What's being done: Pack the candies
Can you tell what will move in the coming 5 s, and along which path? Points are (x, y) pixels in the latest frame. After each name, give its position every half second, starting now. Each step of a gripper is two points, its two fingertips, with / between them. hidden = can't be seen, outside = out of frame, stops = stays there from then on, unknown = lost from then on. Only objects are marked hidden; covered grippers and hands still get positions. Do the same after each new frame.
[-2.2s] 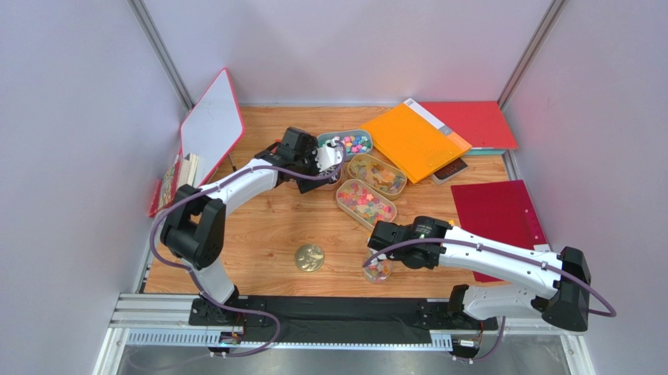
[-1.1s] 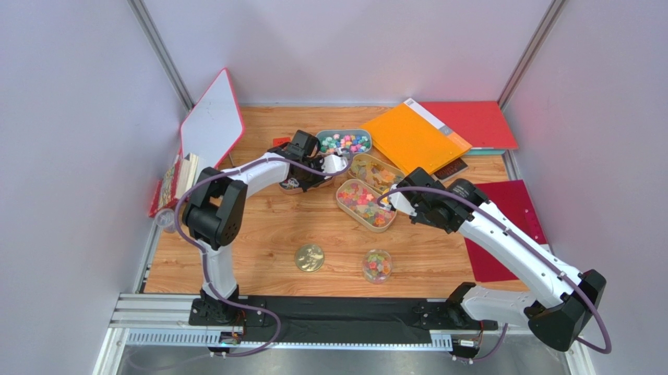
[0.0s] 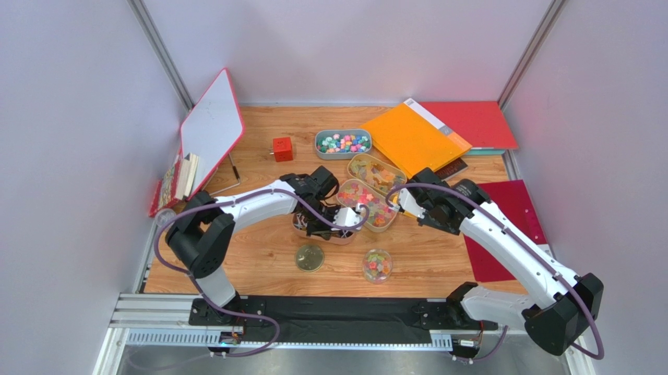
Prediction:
pink tray of lollipops: (325, 224) (346, 218) (353, 215) (353, 215) (353, 215) (353, 215) (353, 215) (353, 215) (355, 216) (359, 218) (361, 219)
beige tray of bright gummies: (366, 204) (379, 196) (384, 192) stops
tan tray of amber candies: (377, 175) (381, 166) stops
yellow scoop: (426, 213) (433, 219) (430, 217) (417, 210) (406, 206) (400, 197) (401, 201) (407, 222) (402, 217) (398, 211) (395, 214)
robot's left gripper: (328, 240)/(328, 240) (354, 231)/(354, 231) (361, 209)/(360, 220) (363, 197)/(363, 197) (372, 192)/(372, 192) (374, 194)/(374, 194) (362, 183)/(362, 183) (316, 215)/(316, 215) (323, 211)/(323, 211) stops
robot's right gripper: (458, 223)/(460, 216) (467, 230)/(470, 224) (466, 237)/(468, 230) (440, 216)/(442, 209) (428, 213)/(429, 207) (414, 203)/(415, 196) (414, 207)/(416, 200) (418, 228)/(420, 222) (416, 219)/(418, 213) (408, 211)/(409, 205) (410, 217)/(410, 211)

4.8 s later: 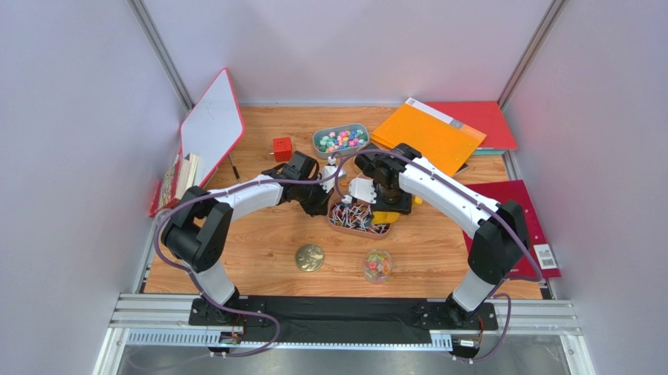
yellow scoop: (395, 211) (396, 220) (392, 218) (387, 220) (381, 219) (377, 221) (373, 221) (373, 221) (371, 219) (376, 219) (405, 238)
robot's left gripper: (327, 214)/(327, 214) (329, 215)/(329, 215) (329, 213)/(329, 213) (319, 209)/(319, 209) (316, 219)/(316, 219) (314, 219)/(314, 219) (310, 219)/(310, 220) (300, 210)/(311, 221) (290, 207)/(302, 218) (289, 193)/(301, 205) (290, 187)/(301, 199)
robot's right gripper: (407, 211)/(407, 205) (412, 224)/(412, 218) (408, 219)/(408, 213) (404, 222)/(405, 216) (399, 222)/(400, 217) (394, 227)/(396, 221) (390, 227)/(392, 222) (390, 230)/(392, 225) (388, 230)/(390, 225) (393, 229)/(395, 224) (433, 245)/(433, 238)

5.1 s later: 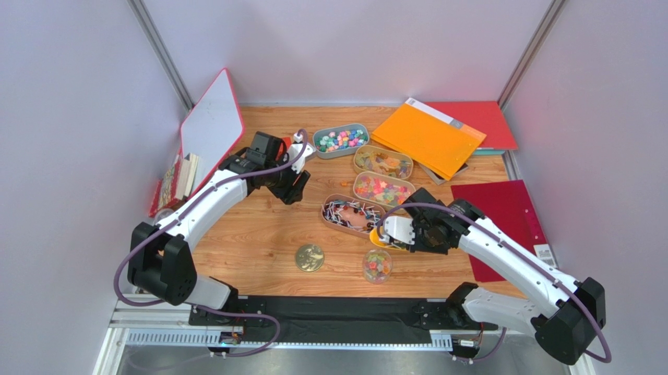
yellow scoop: (410, 242) (424, 246) (418, 247) (416, 246) (416, 243) (412, 238) (405, 224) (419, 204) (426, 196) stops
robot's left gripper: (290, 187)/(301, 199) (290, 187)/(302, 198) (291, 186)/(302, 198) (291, 185)/(303, 197) (293, 172)/(306, 188) (300, 154)/(311, 171) (315, 145)/(322, 162) (328, 139)/(333, 154) (329, 144)/(334, 156) (331, 155)/(331, 157) (326, 162)/(326, 162)
robot's right gripper: (437, 247)/(437, 240) (452, 242)/(450, 235) (446, 236)/(443, 230) (442, 235)/(440, 228) (442, 231)/(439, 225) (437, 226)/(433, 220) (432, 221)/(431, 214) (446, 214)/(448, 208) (444, 208)/(447, 202) stops

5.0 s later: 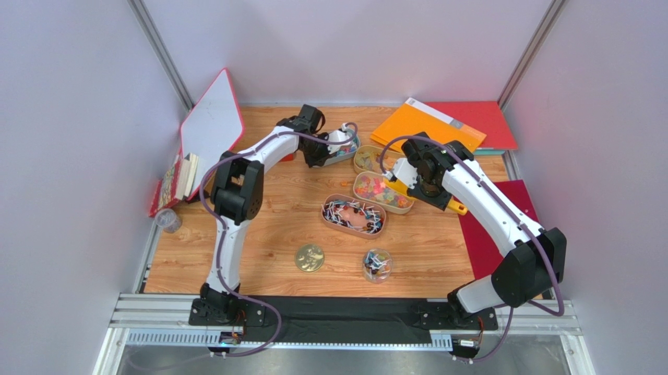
grey tray of colourful candies: (333, 150) (320, 173) (325, 182) (337, 185) stops
beige tray of bright gummies: (384, 192) (384, 192) (390, 193) (400, 196) stops
yellow scoop: (426, 196) (424, 195) (423, 194) (423, 195) (414, 194) (389, 177) (381, 166) (395, 171) (387, 180) (382, 175) (378, 171)
robot's left gripper: (323, 165)/(323, 165) (301, 194)/(301, 194) (309, 195)/(309, 195) (327, 196)/(326, 202) (325, 157)/(325, 157) (354, 151)/(354, 151) (362, 162)/(362, 162) (363, 163)/(363, 163) (320, 172)/(320, 172) (309, 178)/(309, 178) (304, 182)/(304, 182)
robot's right gripper: (445, 206)/(448, 200) (443, 204)/(446, 198) (443, 204)/(446, 198) (443, 204)/(446, 198) (436, 206)/(439, 200) (411, 186)/(413, 180) (395, 170)/(397, 164) (399, 170)/(401, 164) (397, 184)/(398, 178) (394, 171)/(394, 165) (395, 168)/(394, 162)

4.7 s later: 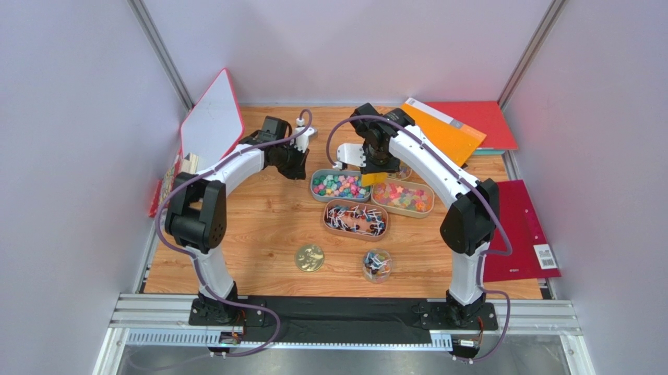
yellow scoop: (380, 171) (377, 172) (375, 175) (373, 178) (366, 182) (354, 184) (352, 185) (357, 188) (362, 189) (368, 185) (395, 211)
robot's left gripper: (305, 177)/(305, 177) (306, 186)/(306, 186) (308, 189)/(308, 189) (309, 189)/(309, 189) (309, 189)/(309, 189) (307, 189)/(307, 189) (307, 189)/(307, 189) (302, 190)/(306, 192) (298, 185)/(303, 187) (293, 175)/(301, 179) (283, 165)/(303, 178)
robot's right gripper: (394, 169)/(394, 163) (391, 168)/(390, 162) (390, 171)/(389, 165) (388, 181)/(388, 175) (382, 184)/(383, 179) (372, 185)/(372, 180) (369, 190)/(370, 185) (376, 193)/(377, 188) (377, 196)/(378, 191) (379, 186)/(381, 181) (424, 219)/(424, 212)

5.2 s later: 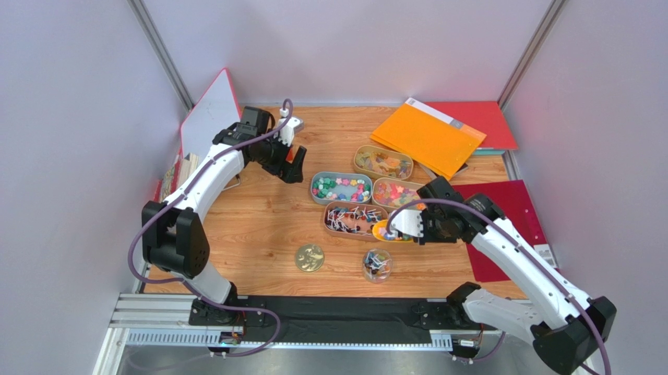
yellow scoop: (413, 233) (425, 251) (418, 250) (415, 246) (418, 245) (422, 239) (436, 214) (455, 205) (450, 208) stops
robot's left gripper: (282, 167)/(302, 180) (276, 169)/(297, 182) (267, 162)/(289, 177) (264, 160)/(287, 175) (264, 158)/(287, 173) (262, 157)/(286, 172) (253, 149)/(278, 165) (257, 118)/(279, 130) (259, 115)/(280, 127) (267, 113)/(290, 130) (274, 113)/(297, 132)
robot's right gripper: (441, 234)/(440, 227) (446, 244)/(444, 237) (445, 237)/(442, 231) (437, 235)/(434, 229) (442, 232)/(439, 226) (447, 229)/(444, 223) (455, 223)/(456, 216) (472, 225)/(477, 222) (455, 226)/(460, 225) (453, 229)/(462, 226) (452, 220)/(471, 210)

